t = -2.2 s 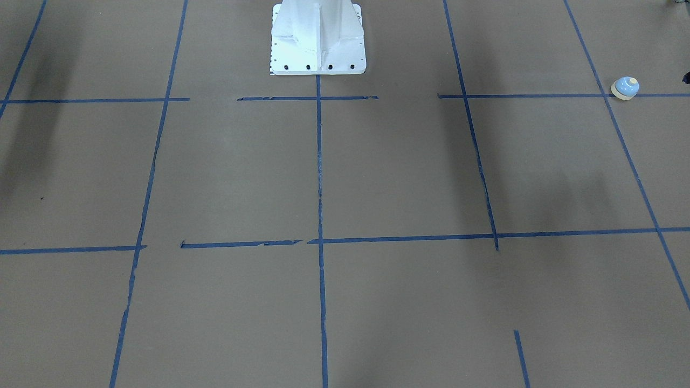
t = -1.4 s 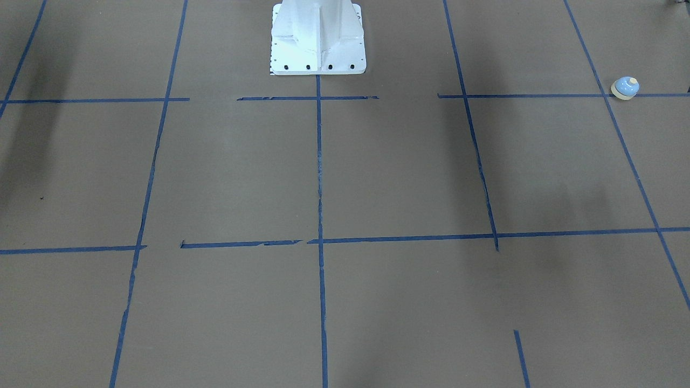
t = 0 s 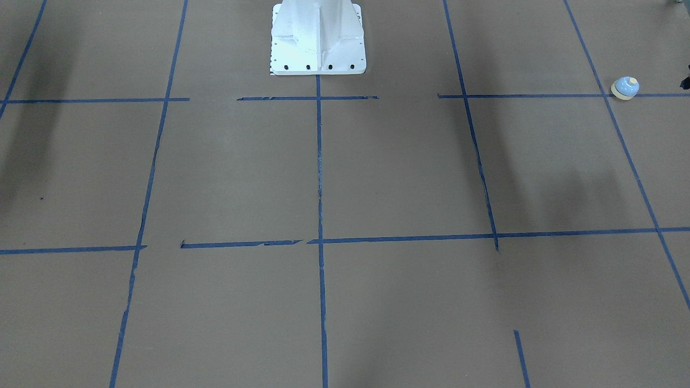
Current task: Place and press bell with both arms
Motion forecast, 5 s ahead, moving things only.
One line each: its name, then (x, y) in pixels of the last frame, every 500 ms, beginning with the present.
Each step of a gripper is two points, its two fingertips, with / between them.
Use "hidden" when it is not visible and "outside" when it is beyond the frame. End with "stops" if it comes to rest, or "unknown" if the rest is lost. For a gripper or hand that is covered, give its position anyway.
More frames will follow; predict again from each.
light blue bell: (624, 88) (624, 88) (624, 88) (624, 88) (624, 88) (624, 88) (619, 89) (607, 92) (566, 106) (471, 131) (400, 157)
robot's left gripper: outside/(685, 86) (689, 98)/(653, 96) (657, 102)/(625, 98) (648, 95)/(617, 90) (647, 90)/(616, 85) (646, 89)/(615, 84) (641, 89)/(612, 83) (626, 91)/(606, 86) (580, 106)/(560, 98) (479, 132)/(458, 125) (377, 166)/(352, 166)

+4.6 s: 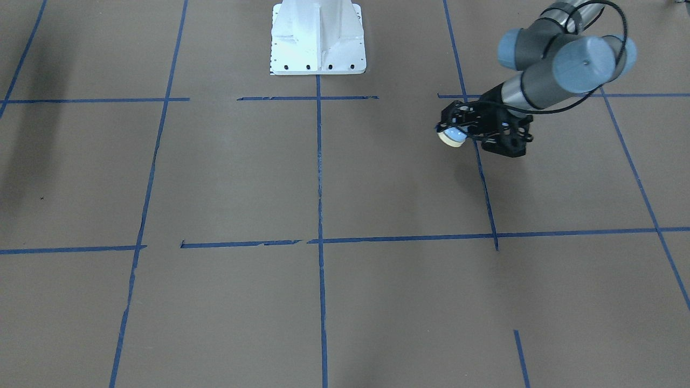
light blue bell: (453, 135) (391, 161) (330, 186) (317, 197) stops
robot's left gripper: (463, 135)/(442, 129) (364, 173)/(339, 173) (330, 185)/(305, 188) (330, 189)/(304, 193) (338, 194)/(302, 200) (356, 188)/(319, 191) (415, 157)/(378, 159) (479, 141)/(442, 142) (517, 130)/(480, 131) (520, 128)/(483, 130) (523, 124)/(485, 125)
robot's right gripper: outside outside outside outside outside outside (64, 149)/(22, 158) (213, 148)/(172, 155) (303, 156)/(285, 158) (322, 184)/(322, 184) (318, 192)/(318, 192)

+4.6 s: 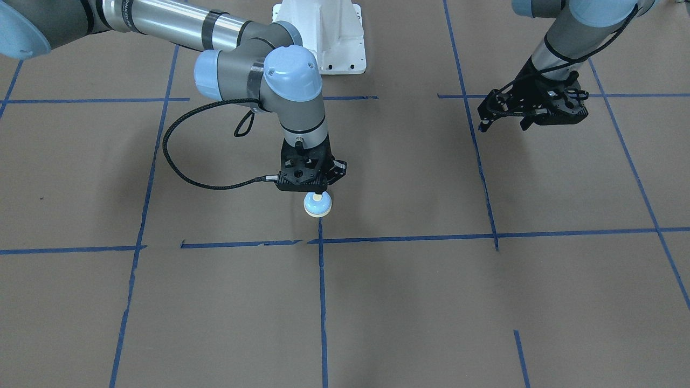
robot's left gripper: (520, 128)/(483, 129) (523, 124)/(486, 125) (525, 123)/(487, 124) (527, 119)/(490, 120) (530, 119)/(492, 120) (559, 119)/(520, 118) (622, 113)/(579, 109) outside/(656, 89) outside/(672, 82) stops
robot's right gripper: (322, 186)/(322, 186) (317, 192)/(317, 192) (316, 191)/(316, 191) (317, 191)/(317, 191) (288, 181)/(288, 181) (173, 161)/(168, 161) (35, 136)/outside outside outside outside outside

